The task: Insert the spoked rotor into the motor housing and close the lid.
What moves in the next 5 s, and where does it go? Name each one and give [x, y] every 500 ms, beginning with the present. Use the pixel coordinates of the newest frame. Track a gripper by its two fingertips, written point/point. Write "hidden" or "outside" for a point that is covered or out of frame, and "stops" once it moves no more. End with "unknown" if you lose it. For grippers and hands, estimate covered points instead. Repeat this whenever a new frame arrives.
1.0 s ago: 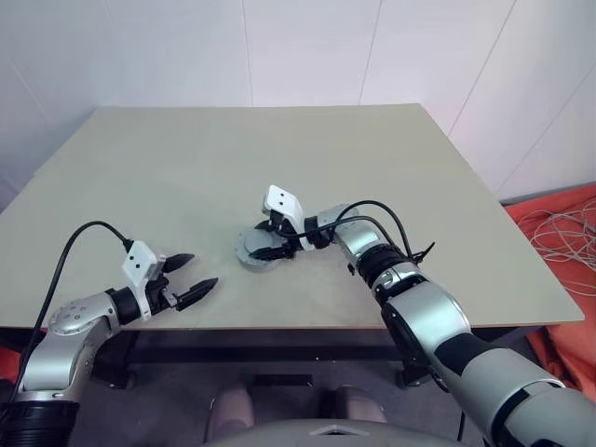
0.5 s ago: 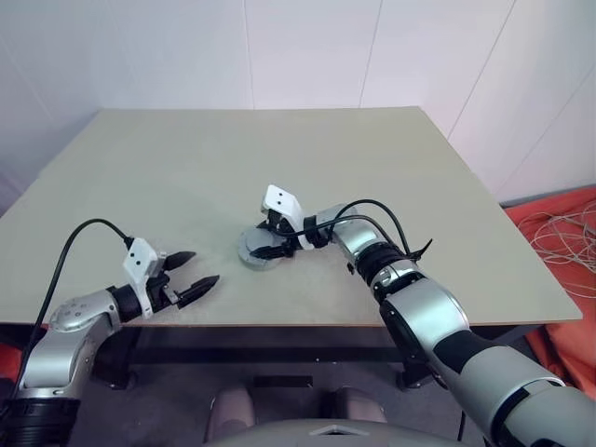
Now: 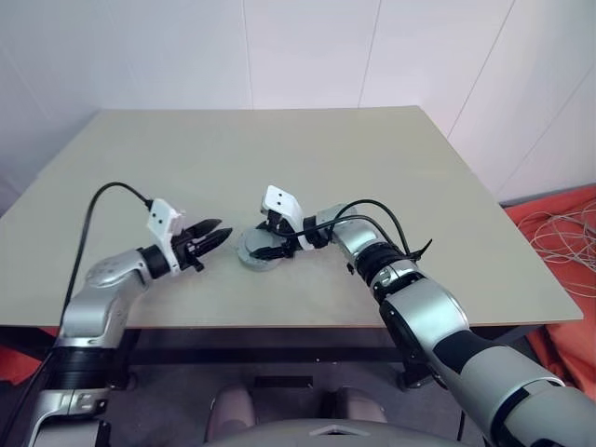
gray round motor housing with lid: [260, 249] [261, 249] [262, 250] [263, 251] [264, 252] [264, 252] [263, 251] [262, 248] [266, 237] [264, 220] [254, 218]
left gripper: [223, 221]/[233, 228] [242, 236]/[246, 236] [244, 234]/[248, 235] [248, 233]/[251, 234] [252, 232]/[255, 234] [252, 232]/[256, 234] [251, 231]/[254, 233] [249, 229]/[251, 231] [220, 221]/[217, 227] [233, 210]/[236, 233] [247, 202]/[242, 237]
right gripper: [256, 227]/[250, 254] [255, 227]/[249, 254] [256, 228]/[249, 259] [275, 220]/[265, 245] [301, 221]/[298, 233] [282, 245]/[300, 260] [271, 245]/[285, 261] [275, 244]/[283, 255] [280, 234]/[287, 245] [280, 218]/[286, 229] [271, 219]/[277, 231]

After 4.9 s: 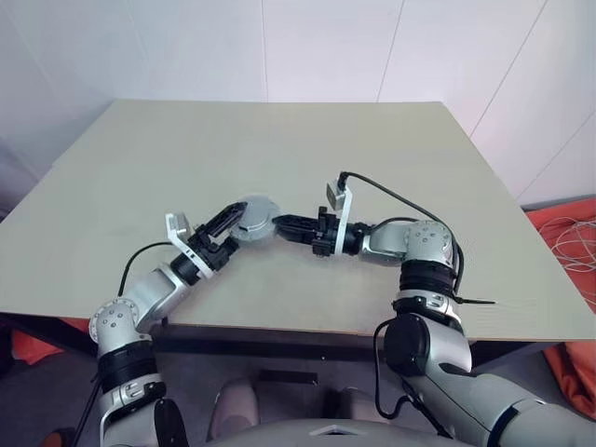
gray round motor housing with lid: [254, 219] [252, 215] [256, 223] [197, 208] [169, 218] [171, 219] [172, 221] [170, 225] stops
left gripper: [248, 202]/[242, 238] [246, 204]/[240, 229] [250, 209]/[243, 232] [188, 196]/[190, 214] [157, 204]/[162, 223] [157, 199]/[165, 225] [163, 200]/[177, 227] [176, 207]/[201, 229] [183, 205]/[214, 224] [167, 200]/[201, 217] [164, 205]/[198, 219]
right gripper: [271, 220]/[277, 232] [270, 216]/[277, 228] [265, 206]/[278, 234] [291, 226]/[305, 241] [298, 222]/[306, 236] [309, 215]/[300, 240] [321, 212]/[304, 241] [338, 213]/[320, 239] [357, 214]/[336, 238] [354, 213]/[334, 237] [351, 217]/[332, 240]

